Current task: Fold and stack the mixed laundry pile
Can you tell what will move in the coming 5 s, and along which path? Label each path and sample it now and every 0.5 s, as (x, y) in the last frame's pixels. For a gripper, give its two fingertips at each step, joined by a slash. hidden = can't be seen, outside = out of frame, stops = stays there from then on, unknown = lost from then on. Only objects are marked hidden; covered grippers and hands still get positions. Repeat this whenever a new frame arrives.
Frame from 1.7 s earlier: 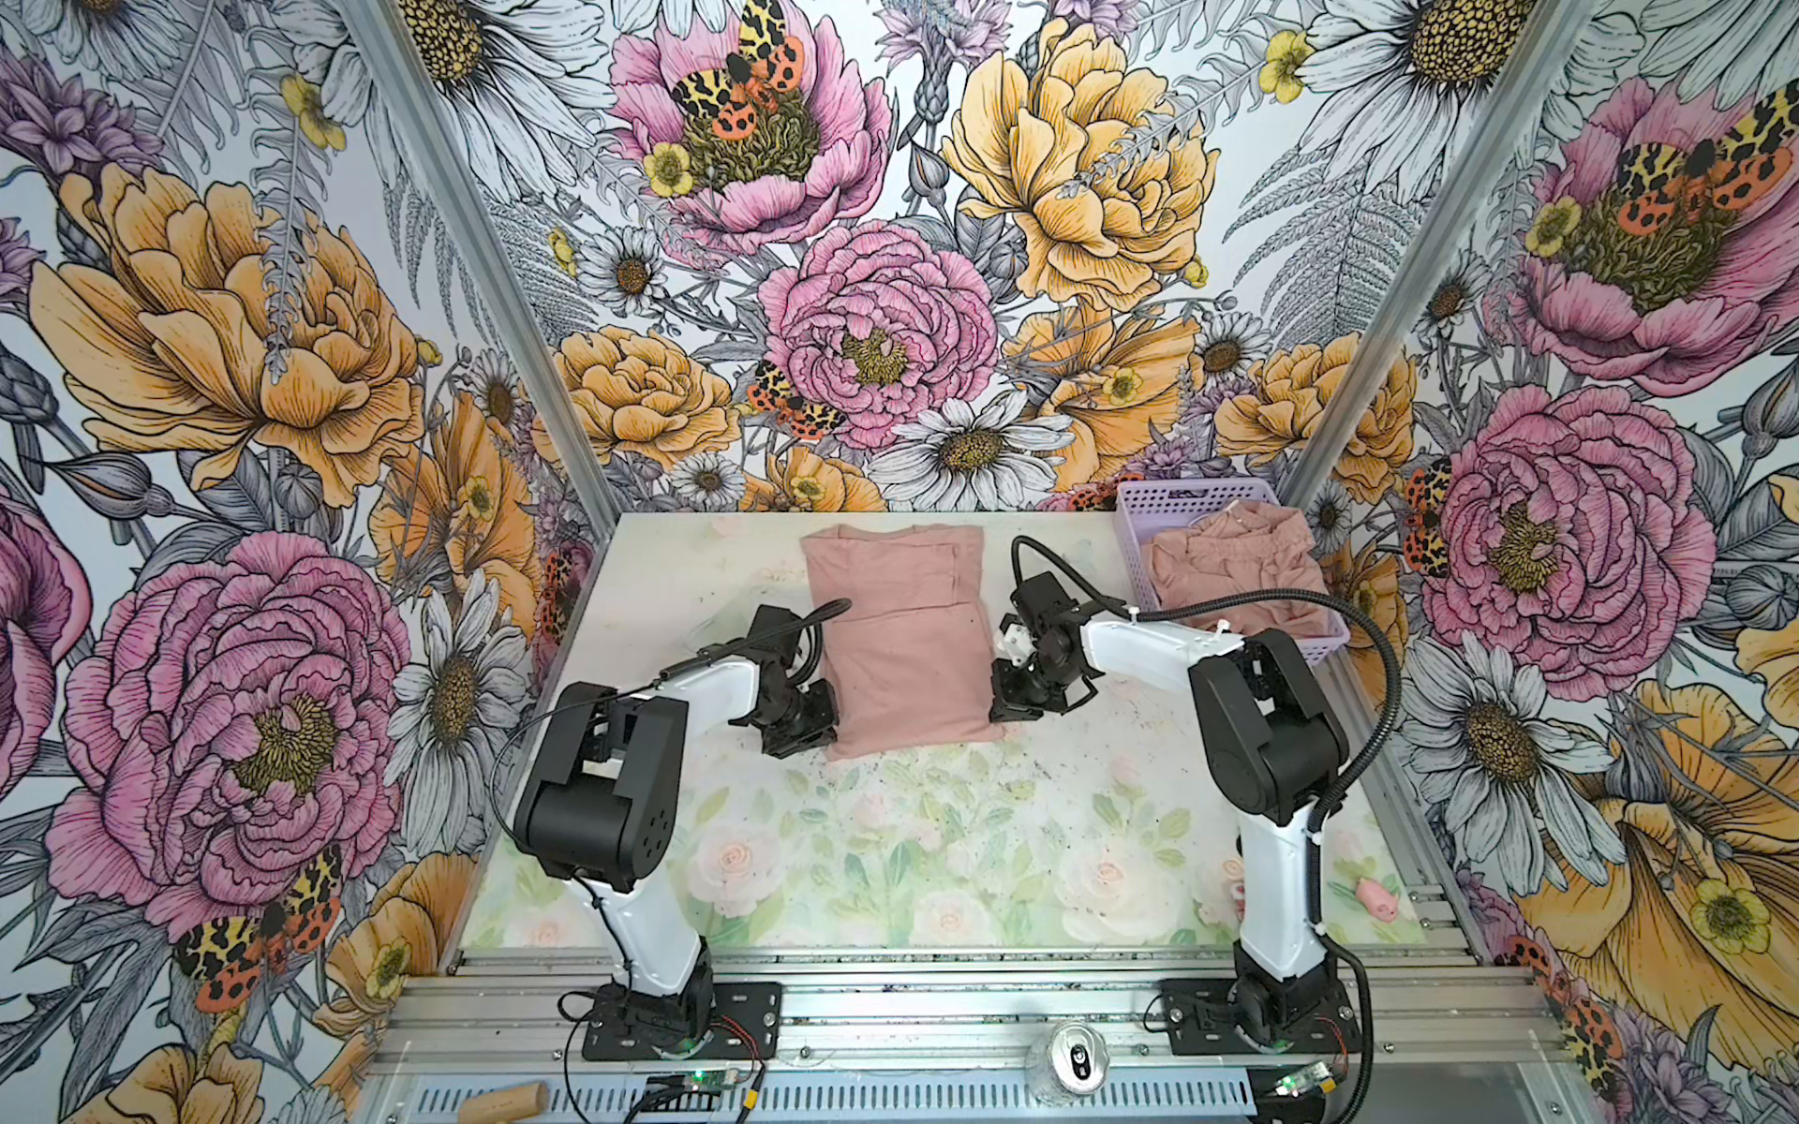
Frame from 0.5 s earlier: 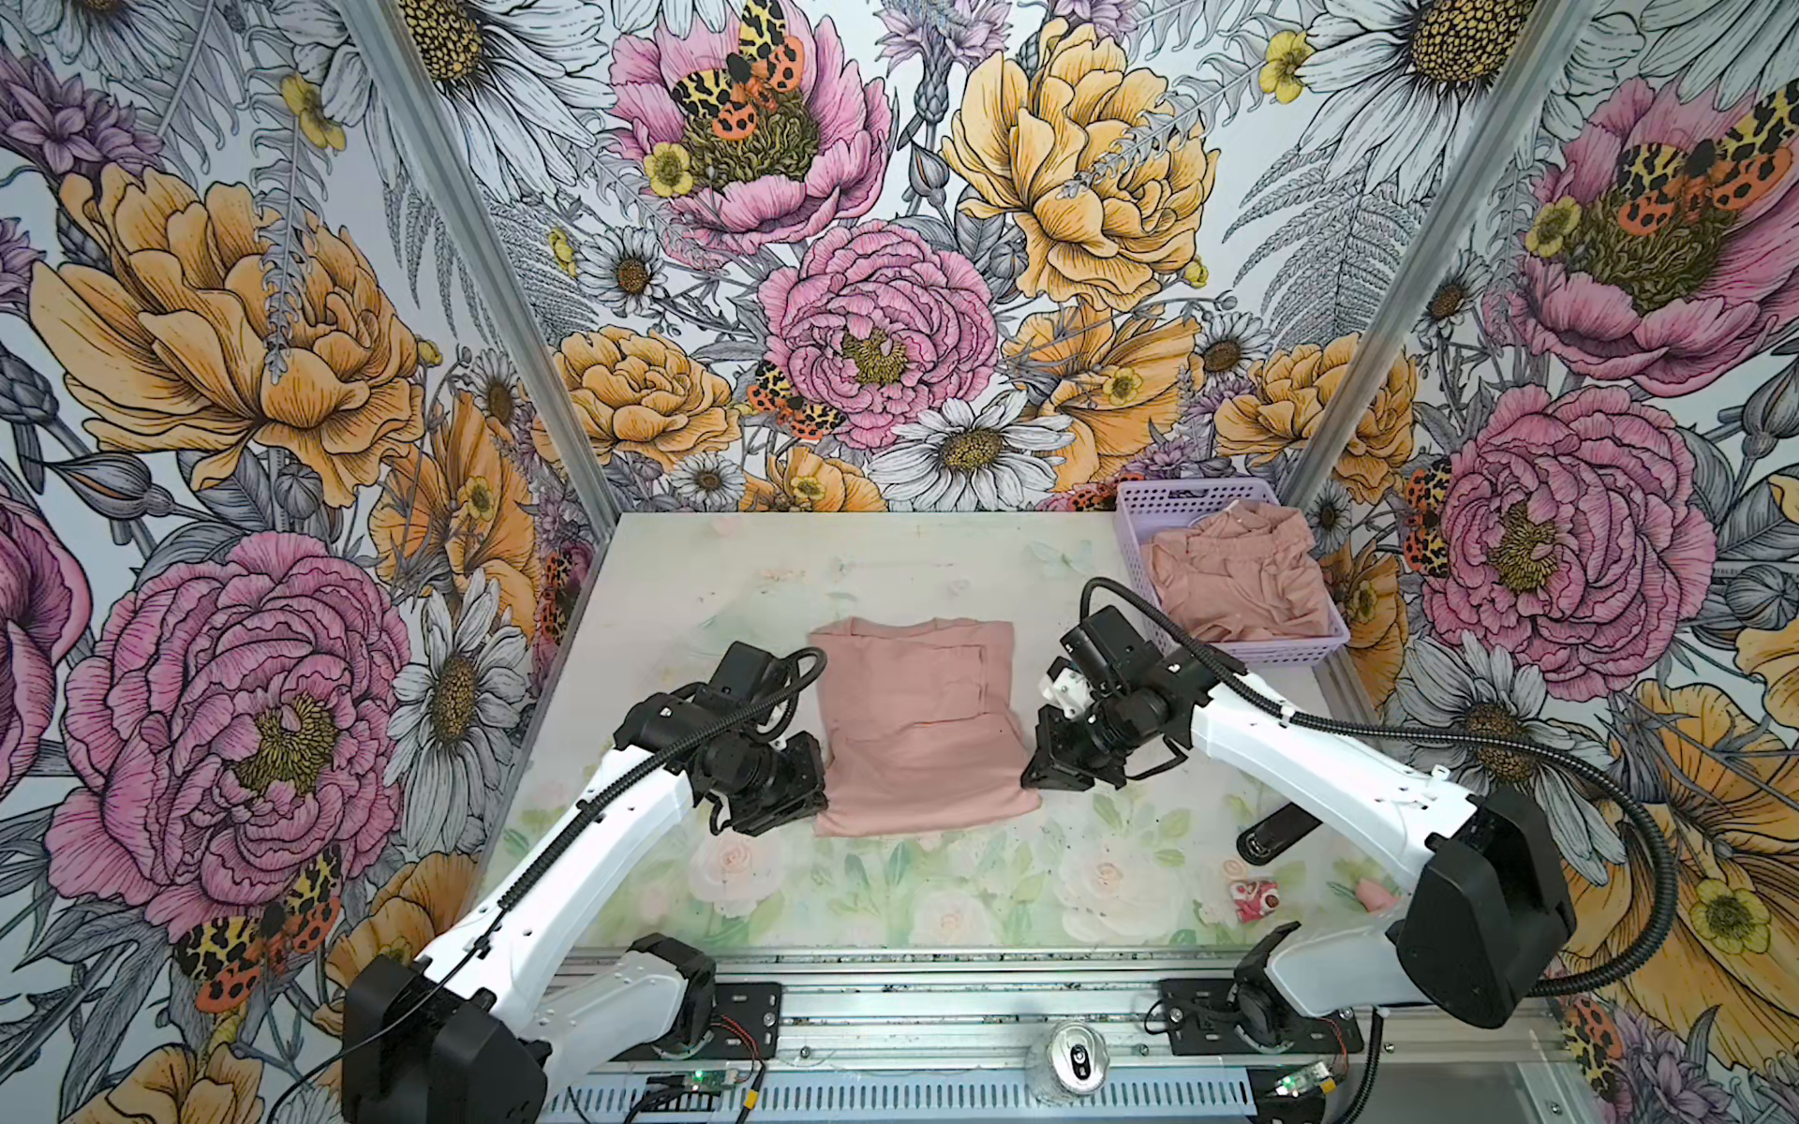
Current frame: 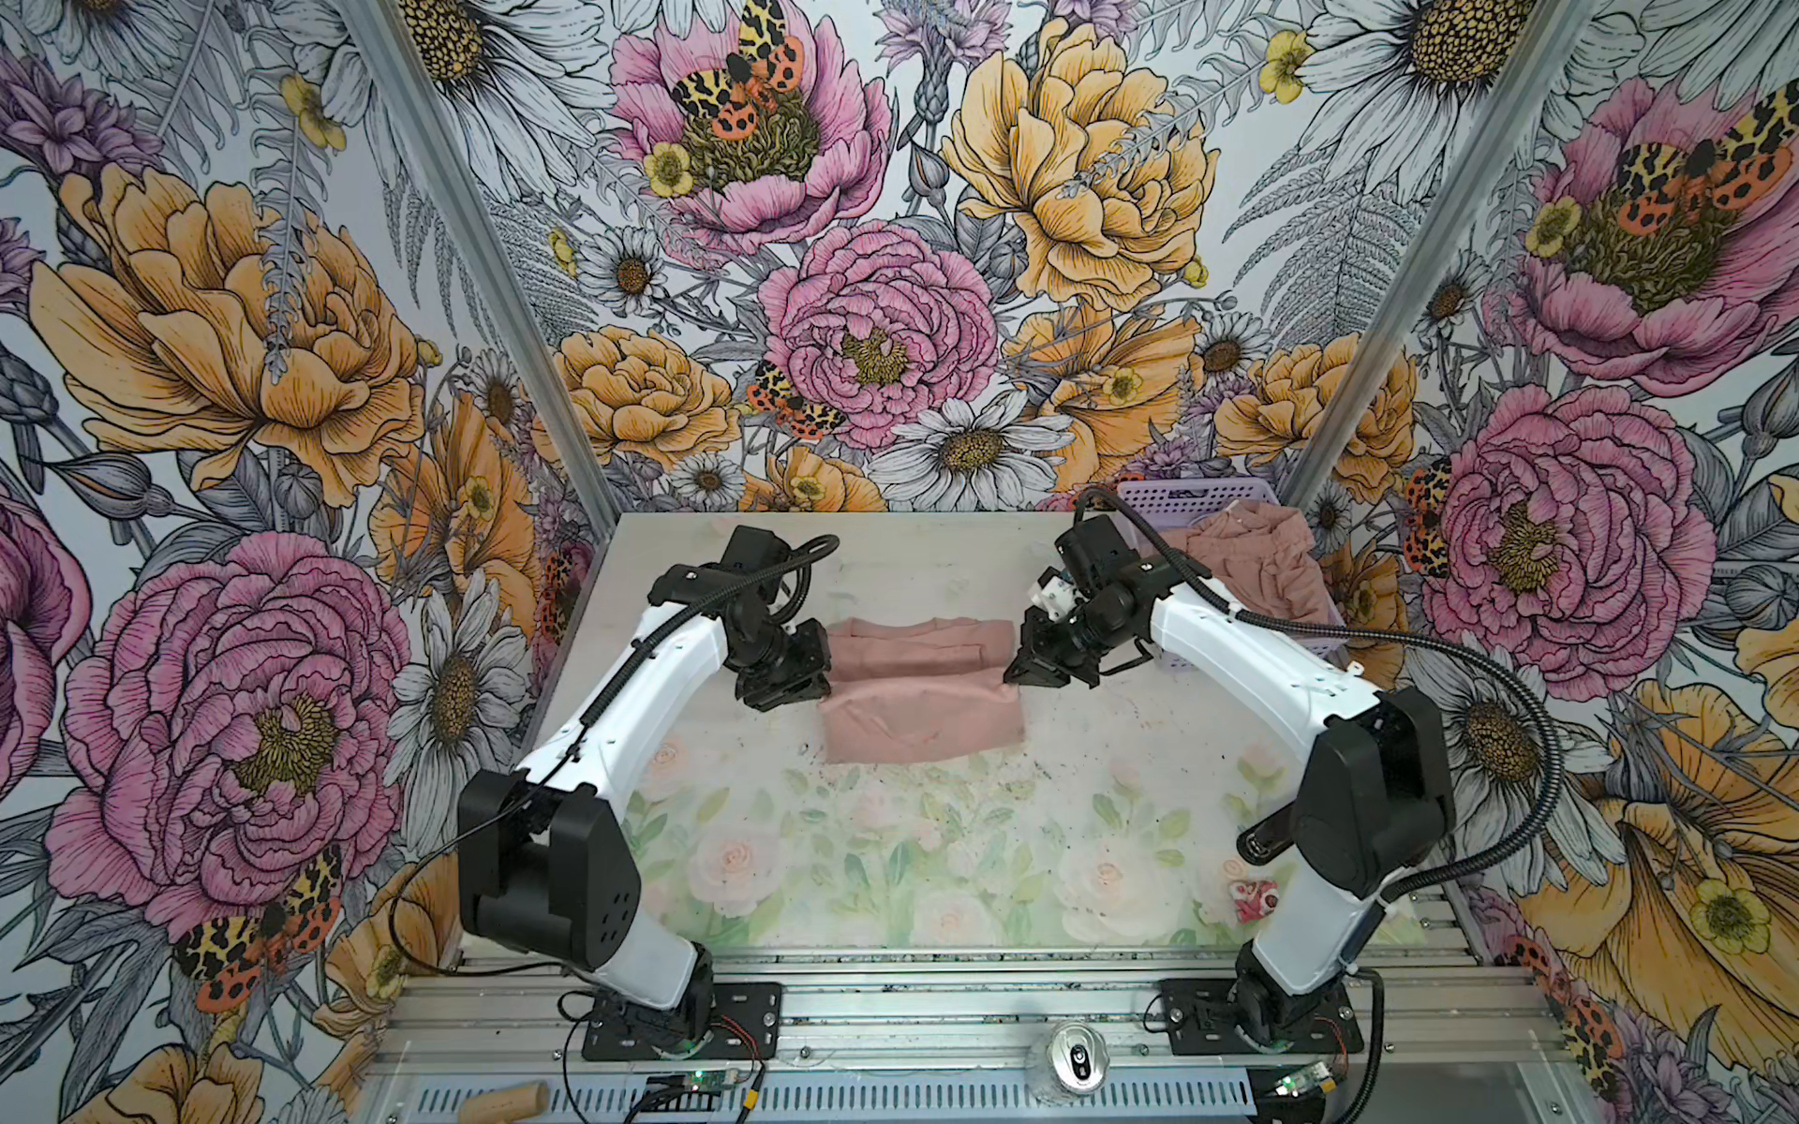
folded pink shirt: (919, 691) (919, 684) (919, 682) (919, 681) (919, 680) (919, 680) (919, 680) (919, 680) (907, 678) (850, 683) (762, 691)
left gripper: (832, 688)/(826, 694) (827, 651)/(822, 657) (845, 639)/(826, 649) (867, 634)/(832, 649) (881, 633)/(833, 654) (870, 636)/(808, 658) (931, 642)/(854, 665) (975, 674)/(891, 697) (959, 682)/(875, 701) (900, 690)/(819, 705) (811, 696)/(735, 710)
right gripper: (1006, 674)/(1012, 683) (995, 632)/(1000, 638) (981, 623)/(999, 630) (967, 622)/(1000, 631) (957, 626)/(1003, 636) (957, 632)/(1010, 643) (994, 629)/(1057, 645) (1040, 652)/(1107, 666) stops

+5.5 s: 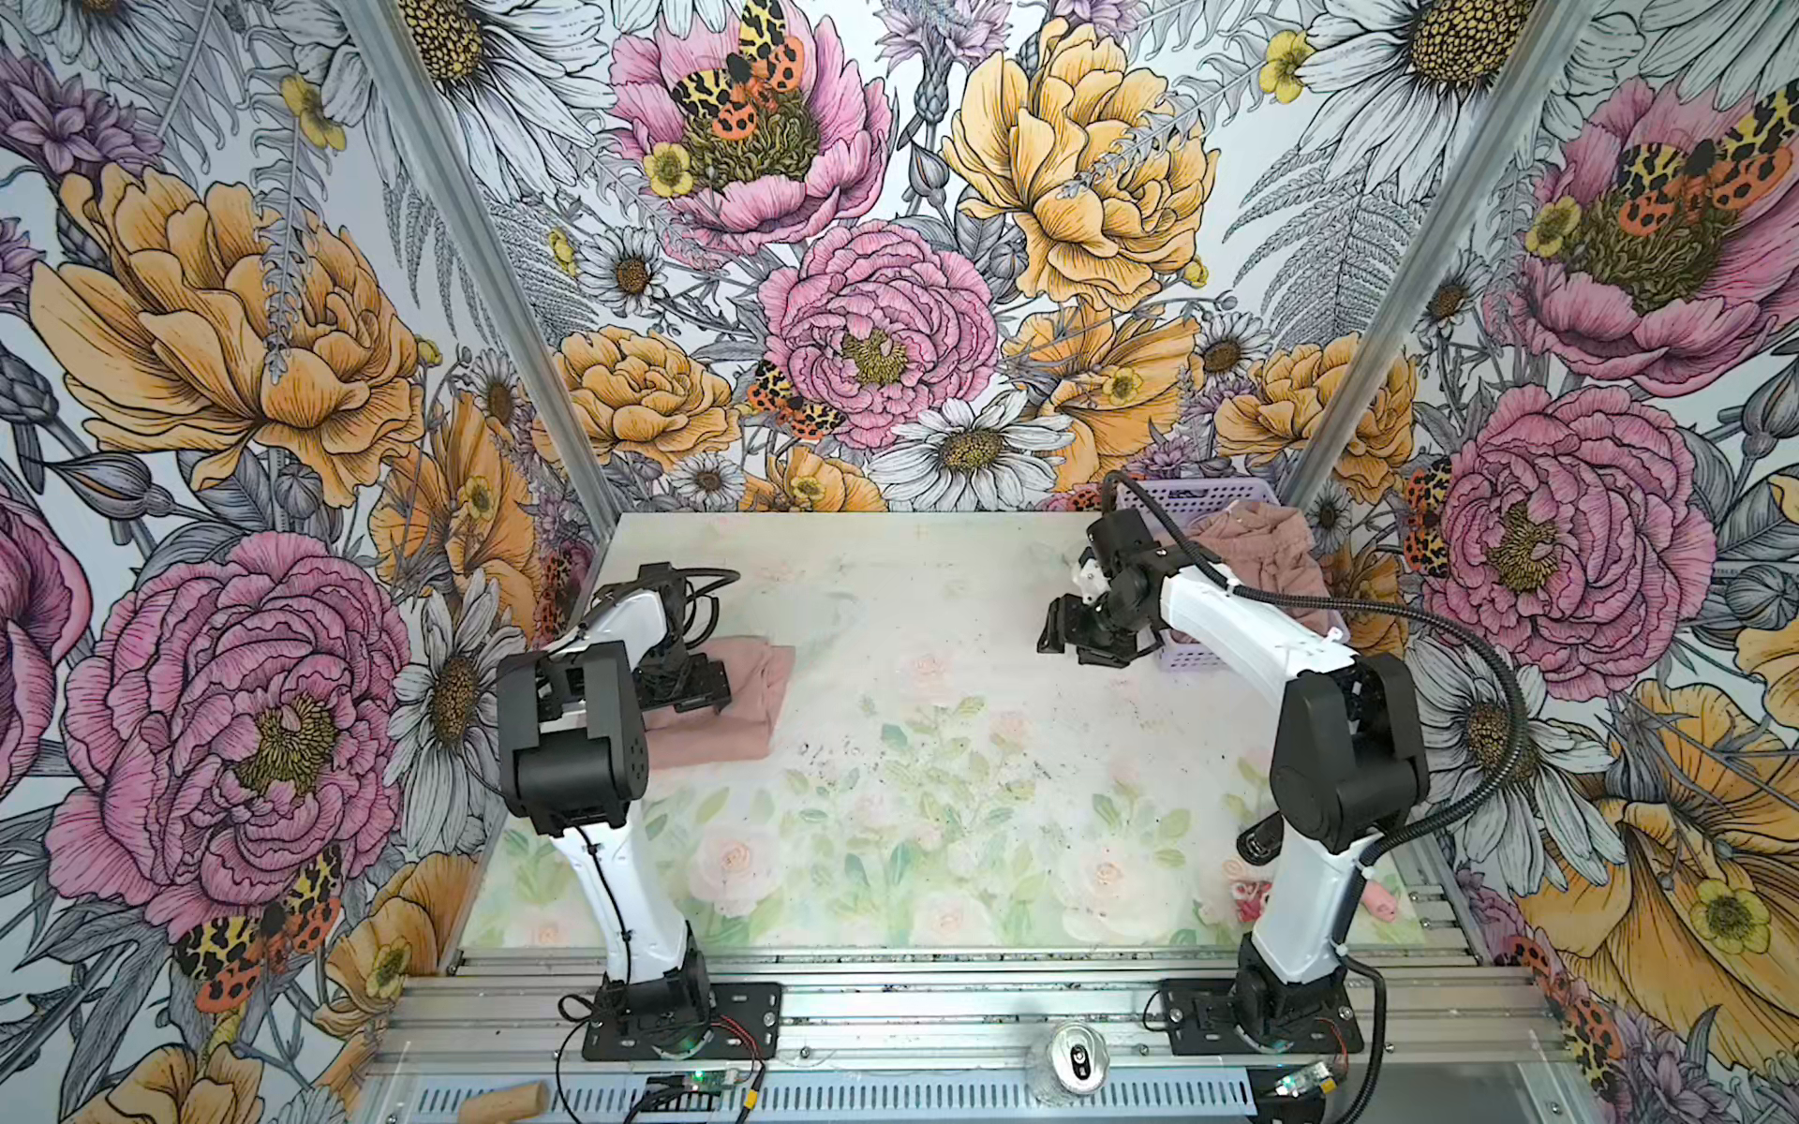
pink drawstring shorts: (1240, 573) (1240, 573) (1240, 573) (1235, 570) (1230, 567) (1213, 540) (1105, 524) (1024, 643) (1068, 706) stops
left gripper: (728, 702)/(658, 714) (703, 717)/(636, 725) (700, 696)/(635, 704) (750, 679)/(681, 690) (803, 662)/(731, 677) (847, 646)/(770, 665) (828, 633)/(750, 665) (800, 624)/(723, 670) (861, 629)/(780, 660) (961, 617)/(882, 631) (990, 624)/(955, 631)
right gripper: (1040, 649)/(1107, 666) (1038, 649)/(1105, 666) (1058, 620)/(1126, 640) (1113, 587)/(1165, 605) (1169, 553)/(1205, 570) (1211, 499)/(1229, 515) (1138, 467)/(1145, 479) (1061, 571)/(1069, 580) (1163, 640)/(1224, 656) (1168, 635)/(1241, 659) (1128, 658)/(1199, 677)

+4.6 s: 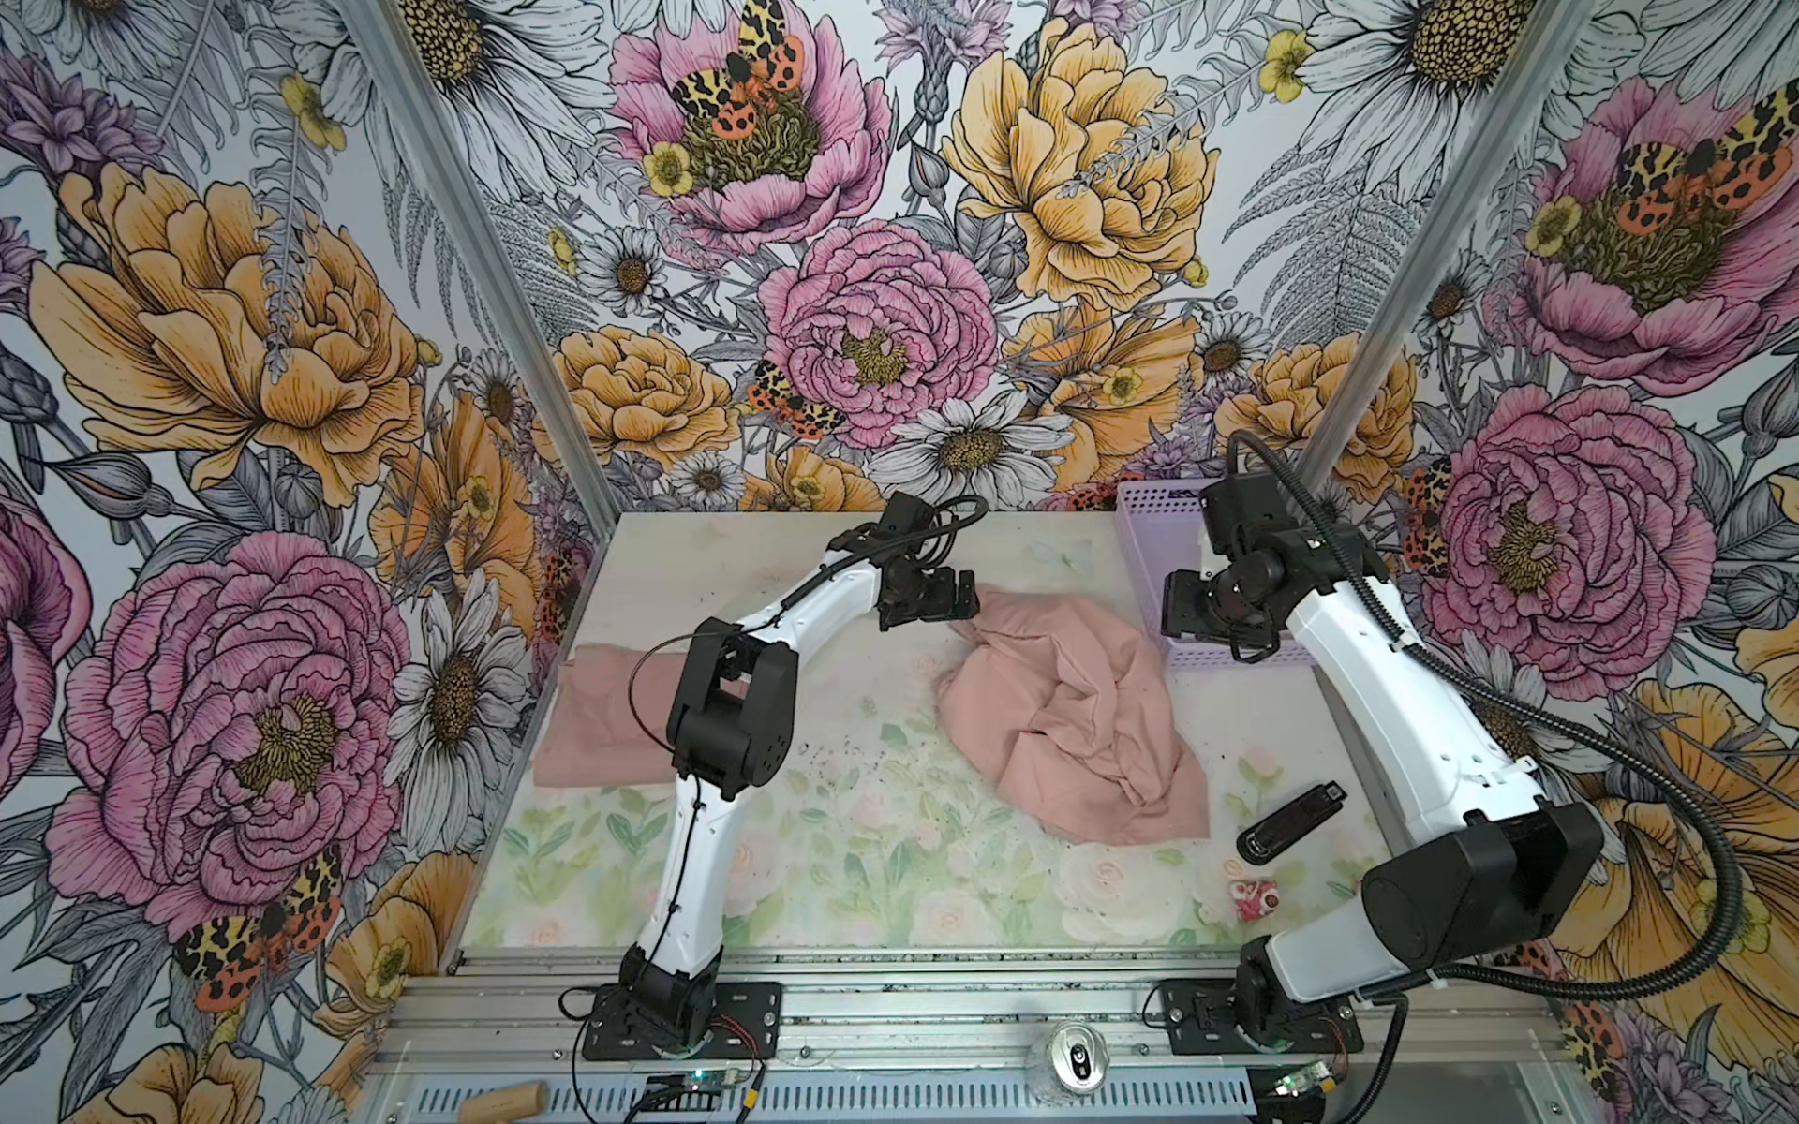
pink drawstring shorts: (1071, 714) (1071, 716) (1029, 692) (1001, 645) (991, 652) (988, 655) (987, 655) (981, 655) (979, 671) (988, 716) (972, 742)
left gripper: (975, 615)/(897, 627) (993, 625)/(964, 632) (929, 590)/(912, 598) (887, 548)/(876, 556) (861, 591)/(796, 614) (868, 664)/(810, 686) (874, 706)/(836, 721) (865, 694)/(846, 704) (822, 653)/(812, 661) (785, 663)/(776, 672) (793, 736)/(781, 747)
right gripper: (1166, 632)/(1240, 658) (1122, 662)/(1192, 680) (1065, 690)/(1094, 697) (1072, 531)/(1084, 541) (1047, 564)/(1097, 568) (1061, 641)/(1119, 647) (1080, 695)/(1136, 707) (1089, 727)/(1122, 740) (1136, 709)/(1147, 721) (1192, 680)/(1201, 691) (1157, 727)/(1170, 740)

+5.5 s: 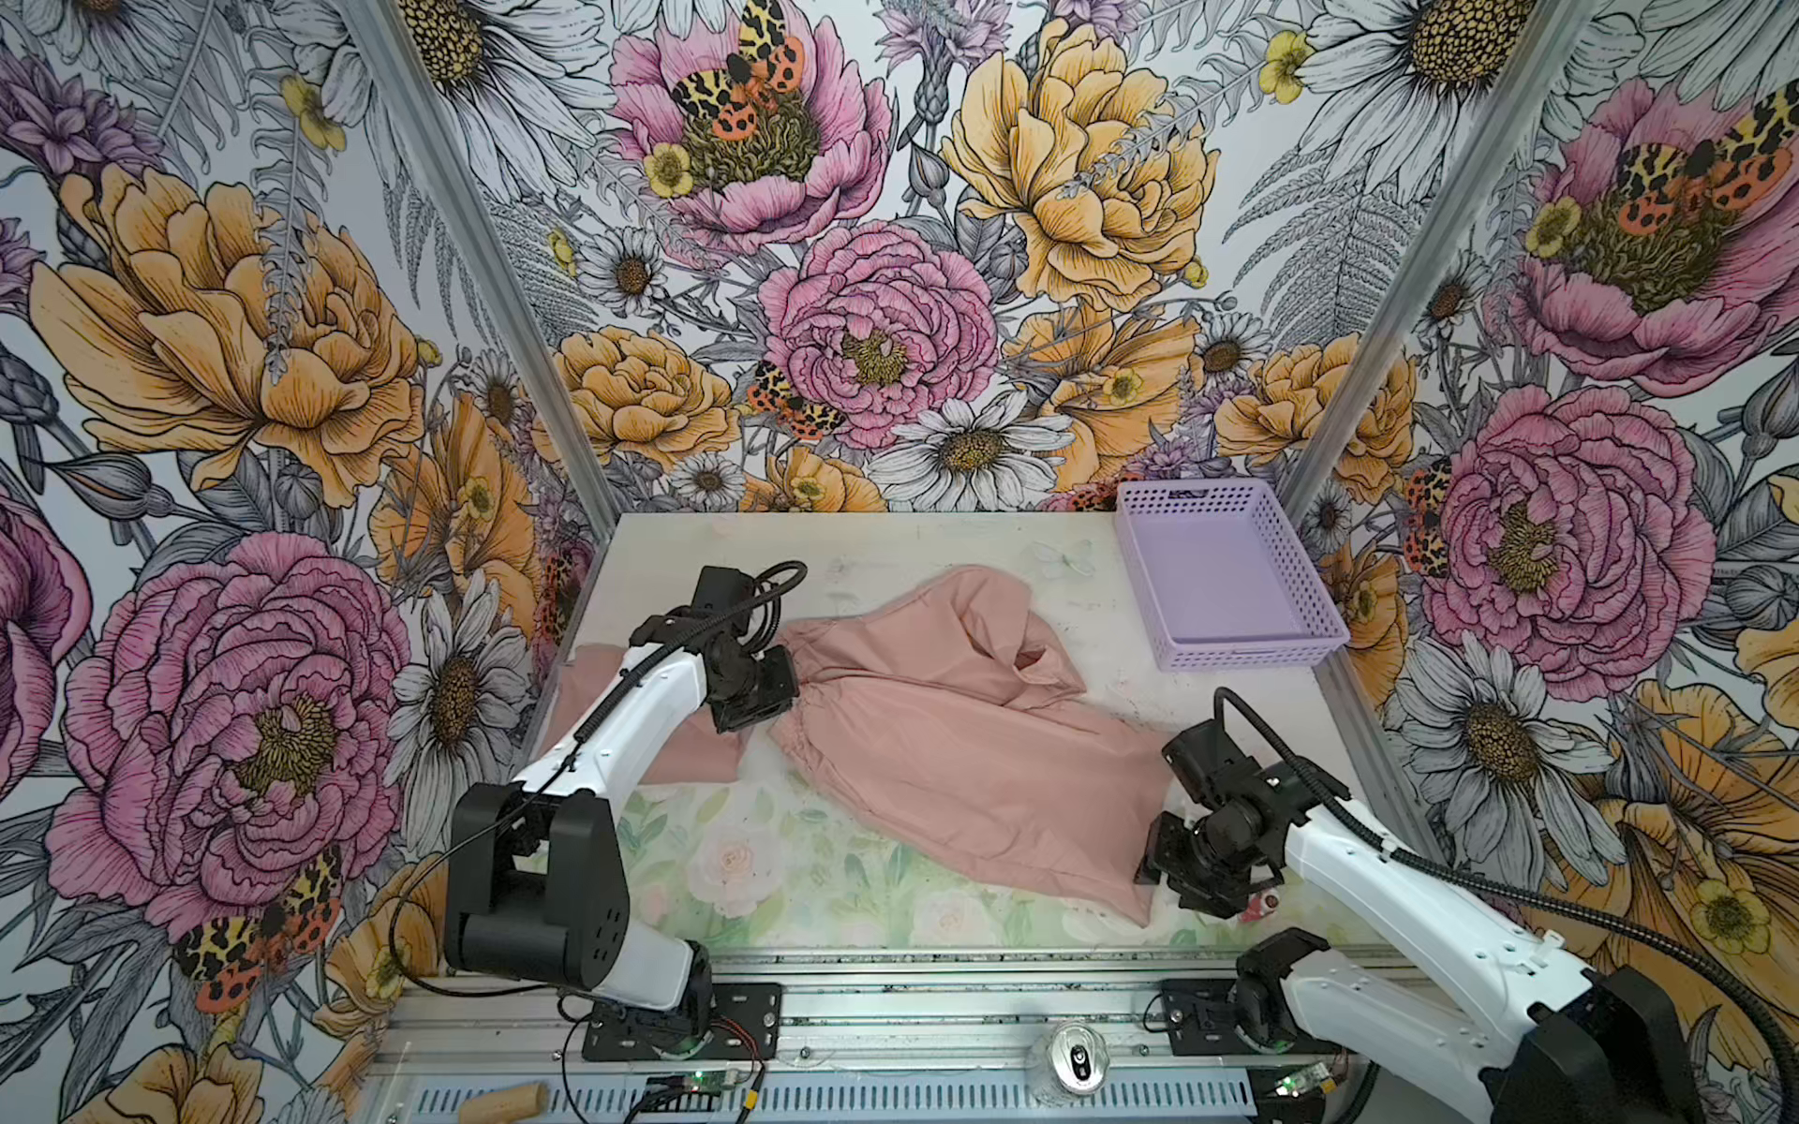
pink drawstring shorts: (970, 742) (965, 728) (961, 722) (964, 730) (959, 731) (966, 609) (991, 543) (984, 609) (948, 680) (933, 697) (928, 693)
left gripper: (796, 697)/(781, 708) (787, 704)/(774, 715) (781, 708)/(770, 719) (776, 708)/(765, 719) (768, 708)/(757, 719) (757, 565)/(749, 576) (755, 475)/(750, 488) (755, 494)/(750, 506) (780, 581)/(772, 590) (790, 603)/(774, 620) (784, 578)/(757, 610)
right gripper: (1136, 880)/(1186, 908) (1129, 841)/(1156, 862) (1124, 823)/(1150, 844) (1119, 884)/(1166, 909) (1106, 880)/(1124, 895) (1194, 641)/(1207, 654) (1298, 491)/(1307, 504) (1281, 473)/(1289, 487) (1154, 524)/(1164, 534) (1089, 577)/(1111, 588) (1063, 620)/(1103, 635)

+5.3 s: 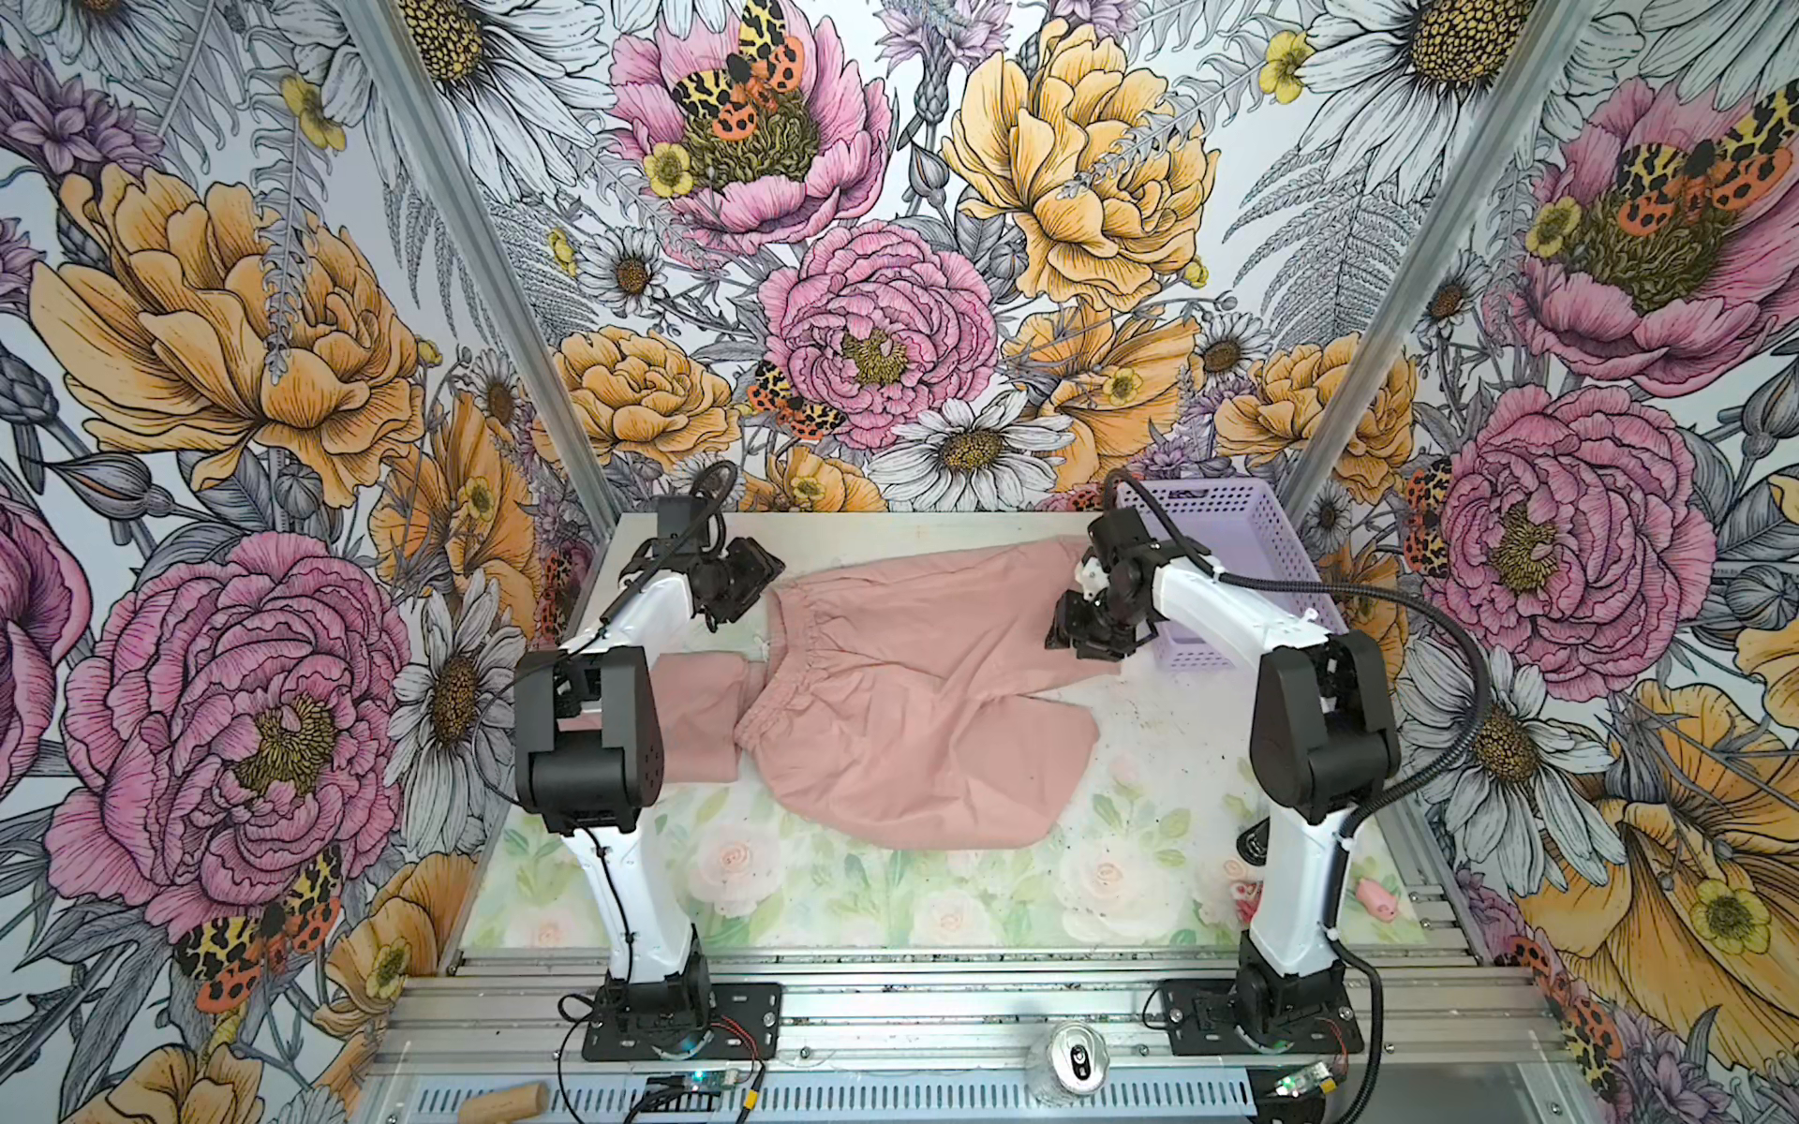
pink drawstring shorts: (925, 691) (928, 692) (954, 699) (960, 704) (965, 709) (960, 702) (945, 684) (944, 683) (948, 672) (953, 660) (968, 694)
left gripper: (781, 565)/(748, 604) (784, 654)/(752, 686) (779, 694)/(764, 709) (791, 705)/(779, 716) (804, 713)/(794, 722) (798, 704)/(789, 712) (772, 676)/(763, 685) (770, 674)/(762, 683) (766, 646)/(758, 655) (762, 613)/(753, 624) (769, 661)/(760, 671)
right gripper: (1048, 643)/(1099, 660) (1071, 754)/(1120, 770) (1116, 737)/(1129, 746) (1117, 724)/(1128, 733) (1114, 711)/(1125, 720) (1103, 681)/(1126, 693) (1081, 630)/(1130, 649) (1074, 708)/(1120, 725) (1093, 690)/(1123, 705) (1116, 663)/(1127, 674) (1134, 715)/(1161, 731)

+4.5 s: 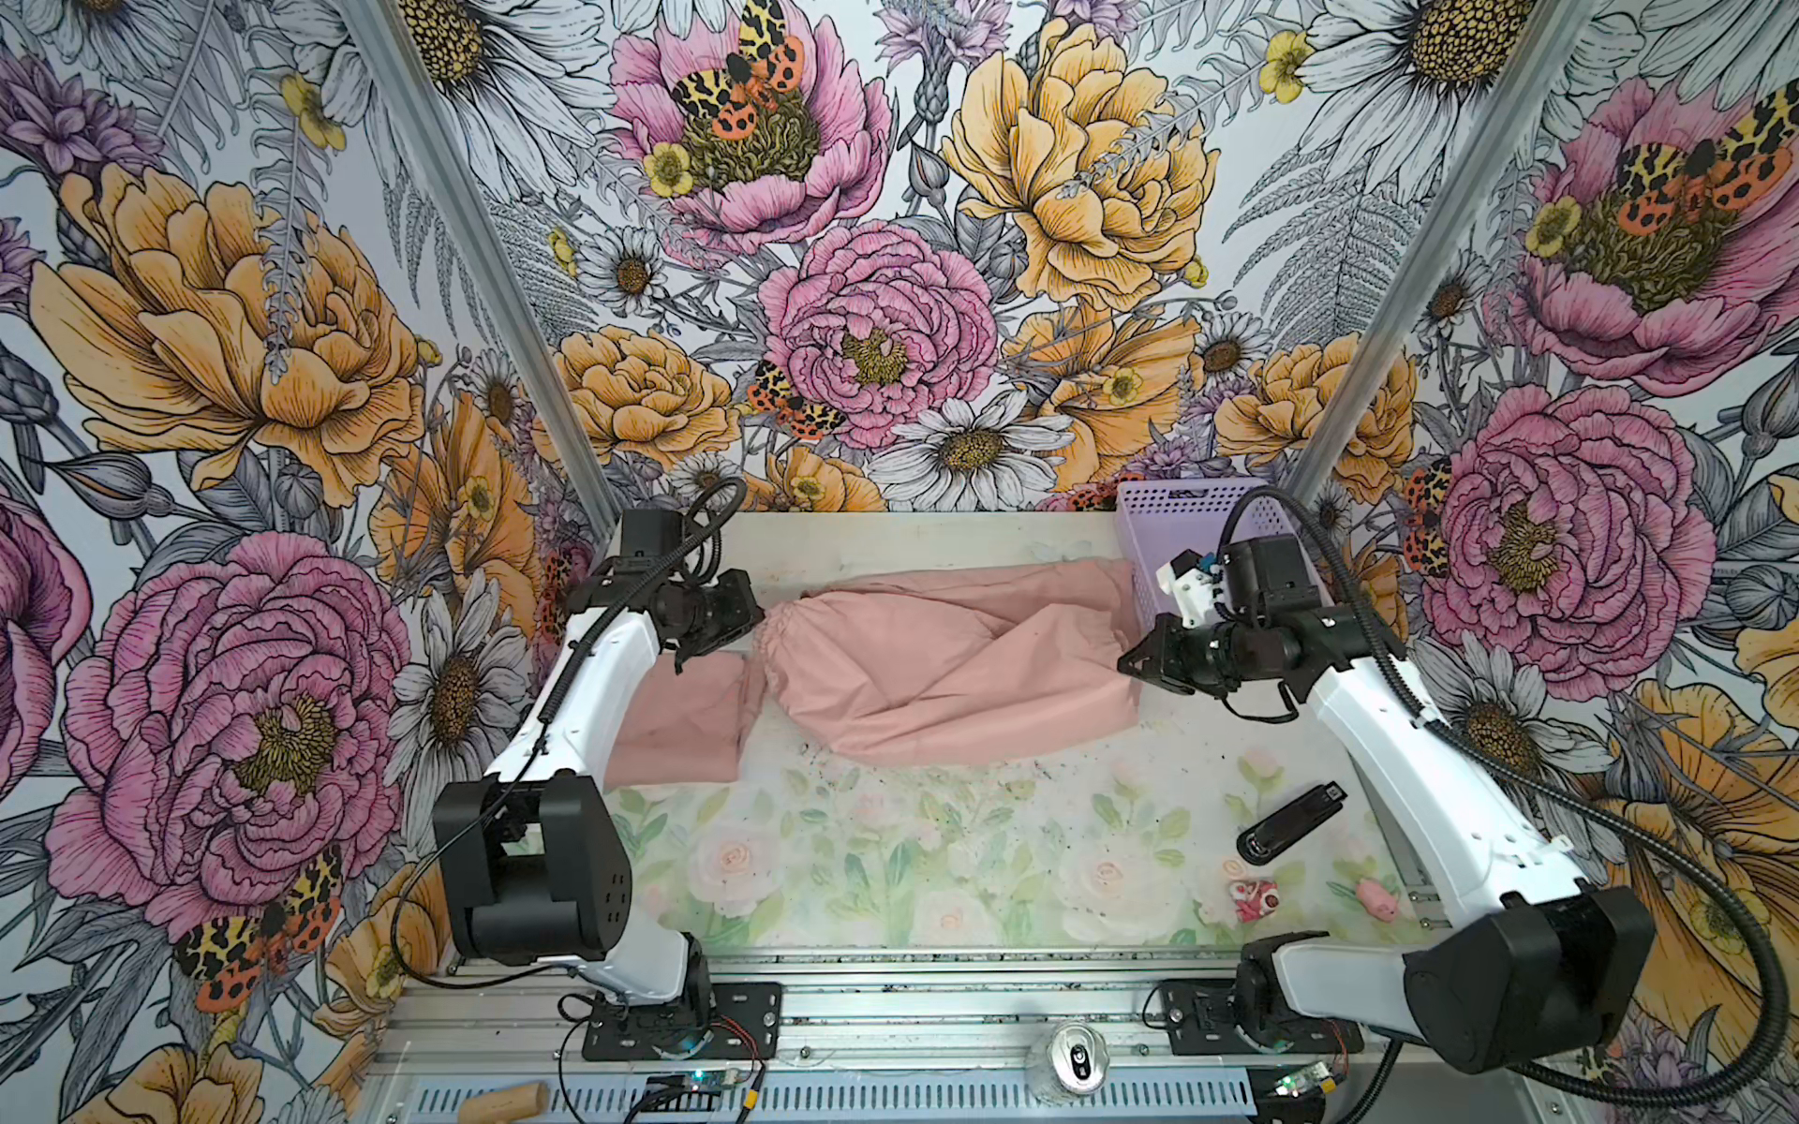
pink drawstring shorts: (953, 660) (969, 697) (984, 731) (980, 730) (978, 728) (978, 728) (973, 726) (947, 717) (929, 708) stops
left gripper: (762, 613)/(753, 624) (769, 665)/(761, 675) (776, 715)/(767, 724) (774, 738)/(766, 746) (771, 746)/(752, 762) (801, 697)/(736, 736) (850, 652)/(790, 665) (828, 647)/(782, 657) (810, 638)/(768, 651) stops
right gripper: (1116, 663)/(1127, 674) (1135, 718)/(1164, 735) (1149, 768)/(1193, 790) (1112, 732)/(1147, 753) (1123, 702)/(1151, 720) (1133, 696)/(1166, 715) (1111, 665)/(1150, 681) (1074, 632)/(1113, 647) (1036, 598)/(1077, 613) (1058, 596)/(1097, 608) (1069, 658)/(1119, 670)

